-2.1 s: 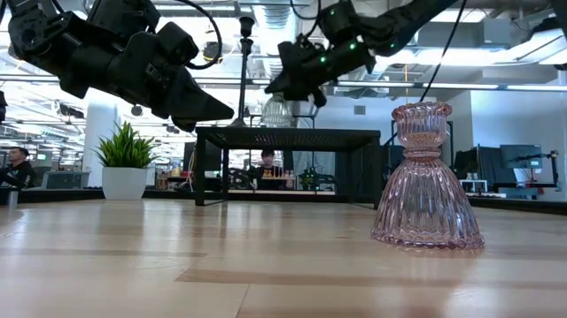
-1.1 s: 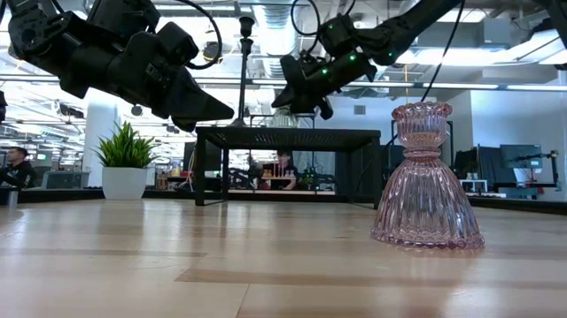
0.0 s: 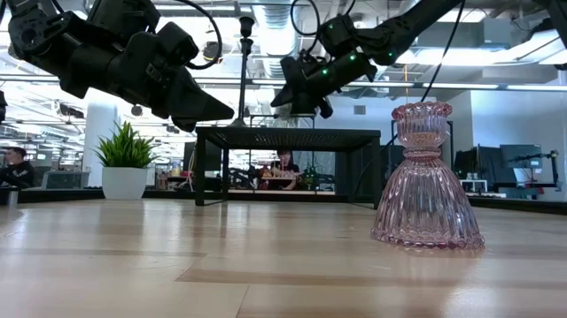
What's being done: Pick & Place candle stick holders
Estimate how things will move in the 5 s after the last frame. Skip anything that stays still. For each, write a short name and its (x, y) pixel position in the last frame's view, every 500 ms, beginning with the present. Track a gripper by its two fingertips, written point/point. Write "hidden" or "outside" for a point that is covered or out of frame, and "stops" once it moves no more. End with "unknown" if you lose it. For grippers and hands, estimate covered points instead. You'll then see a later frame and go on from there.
robot's right gripper: (272, 104)/(280, 110) (279, 84)/(290, 93) (340, 17)/(341, 35) outside outside outside (456, 25)/(455, 25) (439, 71)/(439, 71) (448, 104)/(448, 104) (455, 106)/(454, 107) (476, 133)/(453, 142)

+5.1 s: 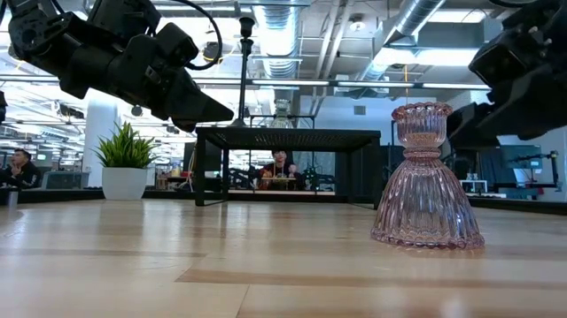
pink ribbed glass candle holder: (426, 177) (426, 177) (426, 177) (426, 177) (426, 177) (426, 177) (426, 177) (423, 175) (420, 173) (417, 168) (390, 164)
robot's right gripper: (476, 130)/(450, 140) (469, 147)/(434, 166) (462, 173)/(416, 186) (460, 179)/(415, 188) (464, 134)/(399, 160) (449, 131)/(387, 157) (430, 173)/(371, 191) (423, 161)/(371, 181) (411, 162)/(375, 177) (393, 152)/(370, 163) (366, 152)/(350, 162)

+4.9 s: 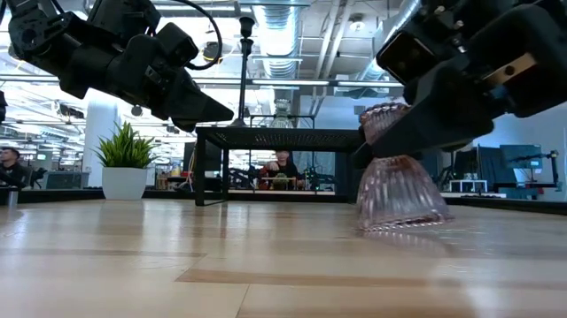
pink ribbed glass candle holder: (398, 169) (341, 135) (315, 99) (298, 64) (298, 62) (300, 66) (293, 84) (291, 99) (297, 108) stops
robot's right gripper: (371, 154)/(354, 164) (316, 121)/(305, 132) (291, 29)/(286, 40) (280, 35)/(281, 41) (288, 54)/(290, 59) (290, 57)/(293, 61) (276, 87)/(279, 90) (280, 94)/(283, 97) (284, 102)/(288, 106) stops

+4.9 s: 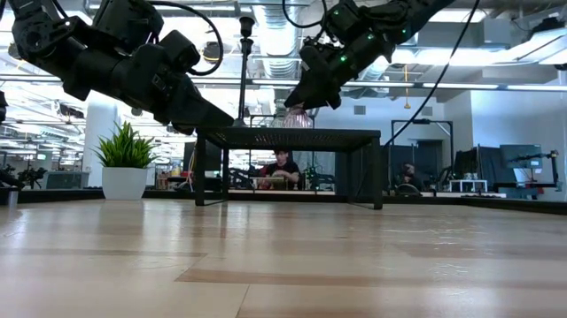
robot's left gripper: (232, 124)/(232, 124) (232, 124)/(232, 124) (232, 124)/(232, 124) (218, 115)/(218, 115) (117, 91)/(117, 91) outside outside outside outside outside outside
robot's right gripper: (286, 104)/(290, 109) (288, 87)/(294, 95) (330, 38)/(332, 48) (352, 27)/(352, 27) (343, 32)/(342, 32) outside outside stops

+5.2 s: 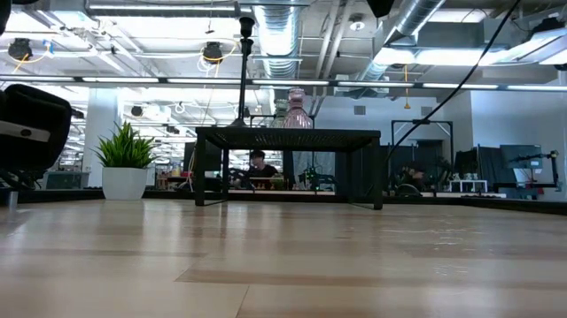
black metal candlestick: hidden hidden (83, 67) (169, 57) (245, 55) (278, 65) (310, 75) stops
robot's left gripper: outside outside (50, 96)/(46, 95) (202, 64)/(201, 63) (286, 111)/(286, 111) (323, 109)/(324, 109) stops
robot's right gripper: outside outside outside (335, 5)/(335, 5) (336, 75)/(336, 75) (344, 66)/(344, 66) (319, 70)/(318, 78) (300, 65)/(299, 75) (328, 64)/(323, 76) (314, 53)/(310, 65) (313, 53)/(309, 66)

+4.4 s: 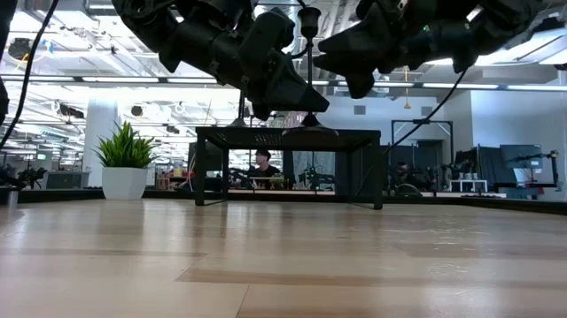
black metal candlestick: (310, 75) (309, 75) (308, 76) (308, 76) (308, 75) (309, 72) (308, 72) (309, 78) (316, 78) (339, 53) (334, 69)
robot's left gripper: (324, 107)/(324, 106) (323, 109)/(323, 109) (324, 107)/(324, 107) (324, 106)/(325, 106) (325, 106)/(325, 106) (326, 103)/(326, 103) (326, 103)/(326, 102) (324, 91)/(324, 89) (268, 46)/(268, 43) (233, 76)/(233, 73) (233, 81)/(232, 79)
robot's right gripper: (319, 49)/(314, 61) (312, 55)/(307, 67) (317, 56)/(312, 67) (311, 47)/(308, 58) (309, 45)/(306, 57) (295, 46)/(293, 56) (294, 52)/(294, 52) (295, 58)/(295, 58) (303, 58)/(303, 58) (330, 29)/(330, 29) (336, 52)/(336, 52)

